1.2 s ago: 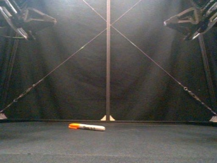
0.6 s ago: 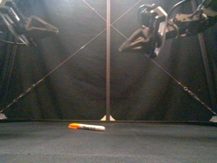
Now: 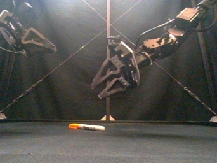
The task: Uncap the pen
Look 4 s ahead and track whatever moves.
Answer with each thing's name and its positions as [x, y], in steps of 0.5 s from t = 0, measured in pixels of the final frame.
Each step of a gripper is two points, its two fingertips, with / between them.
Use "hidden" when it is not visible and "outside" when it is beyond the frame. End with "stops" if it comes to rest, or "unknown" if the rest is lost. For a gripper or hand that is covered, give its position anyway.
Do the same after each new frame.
marker pen with orange cap: [87, 127] [87, 127] [87, 127] [86, 127] [85, 127] [85, 97] [80, 72] [76, 65] [76, 64]
robot's left gripper: [52, 50]/[47, 44] [52, 51]/[47, 43] [52, 51]/[47, 43] [52, 51]/[47, 44] [52, 53]/[48, 45] [55, 51]/[51, 41] [56, 54]/[50, 40] [57, 63]/[53, 50] [59, 62]/[57, 54]
robot's right gripper: [95, 75]/[102, 87] [88, 98]/[96, 106] [88, 107]/[96, 113] [90, 114]/[96, 119] [91, 116]/[95, 119] [91, 78]/[92, 81] [86, 62]/[88, 66] [82, 56]/[84, 60] [82, 54]/[83, 59]

